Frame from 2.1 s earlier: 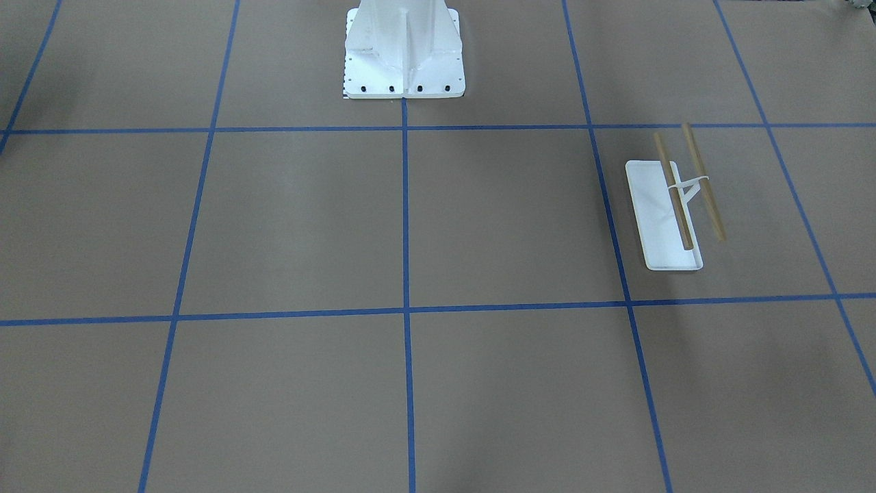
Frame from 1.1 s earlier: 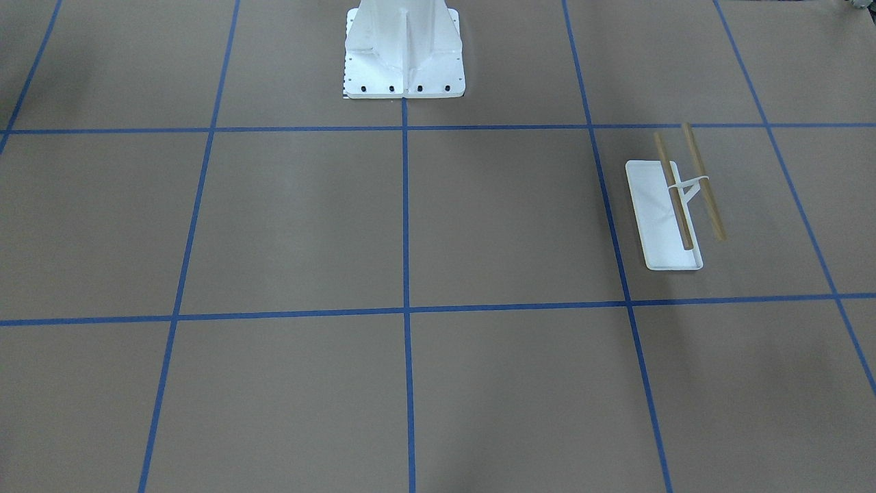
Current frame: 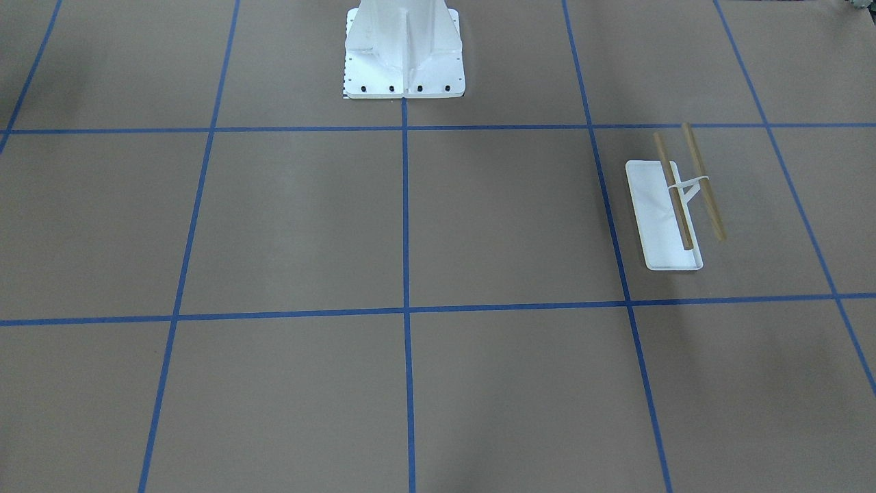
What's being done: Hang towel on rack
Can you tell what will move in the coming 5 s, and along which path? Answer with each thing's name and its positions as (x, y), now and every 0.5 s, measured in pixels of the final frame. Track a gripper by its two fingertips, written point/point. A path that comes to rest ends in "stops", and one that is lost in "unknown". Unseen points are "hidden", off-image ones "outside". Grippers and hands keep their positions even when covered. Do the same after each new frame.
blue towel: hidden hidden hidden hidden hidden hidden hidden hidden hidden (234, 163) (268, 154)
robot's left gripper: outside outside outside outside outside outside (831, 307)/(775, 318) (643, 286)/(596, 308) (538, 258)/(494, 282) (463, 223)/(419, 247) (399, 185)/(352, 208)
robot's right gripper: outside outside outside outside outside outside outside outside (122, 140)/(120, 141) (221, 132)/(220, 133) (268, 125)/(266, 126)

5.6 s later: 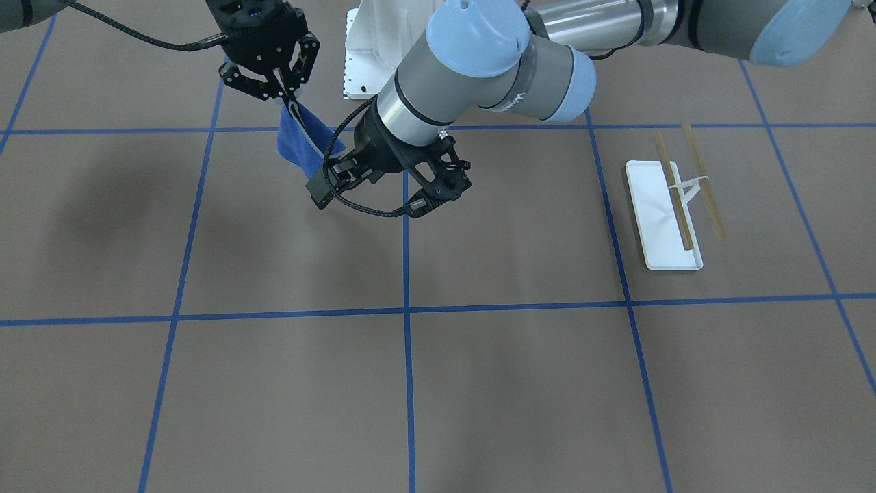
blue towel: (308, 142) (309, 148) (310, 154) (311, 156) (351, 166) (440, 187) (530, 208) (623, 202) (670, 191) (689, 184) (694, 181)
robot's left gripper: (368, 181)/(319, 204) (354, 171)/(304, 191) (346, 158)/(298, 177) (322, 161)/(302, 166) (314, 181)/(313, 181) (380, 213)/(380, 213) (517, 199)/(517, 199) (652, 189)/(651, 189) (733, 161)/(733, 161) (764, 162)/(763, 162) (780, 181)/(765, 189)
robot's right gripper: (298, 114)/(296, 115) (310, 112)/(309, 113) (306, 119)/(305, 119) (303, 122)/(302, 122) (313, 117)/(304, 120) (298, 87)/(248, 105) (190, 113)/(124, 120) (108, 145)/(41, 148) (91, 155)/(25, 157) (84, 166)/(18, 169) (80, 167)/(13, 170)

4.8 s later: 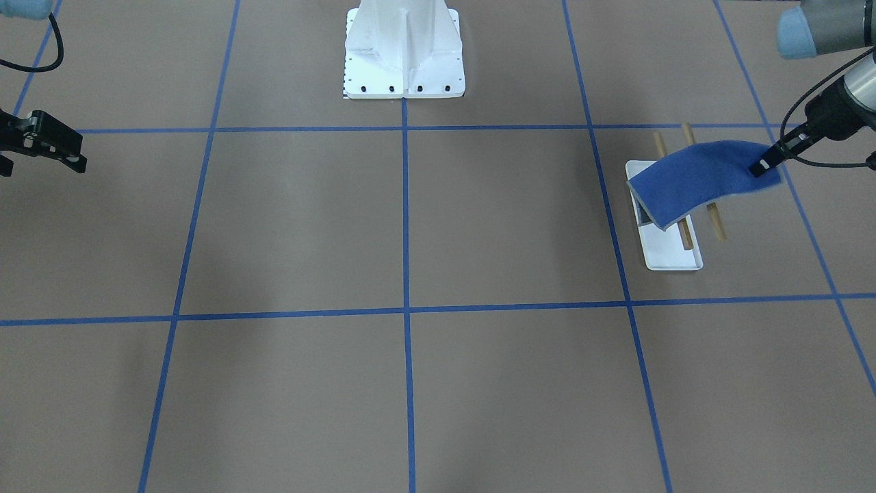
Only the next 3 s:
blue towel: (699, 179) (687, 182) (676, 185) stops
robot's left gripper: (766, 176)/(764, 177) (804, 191)/(773, 204) outside/(853, 225) outside outside stops
robot's right gripper: (83, 166)/(16, 170) (70, 169)/(3, 170) (30, 178)/outside outside outside outside outside

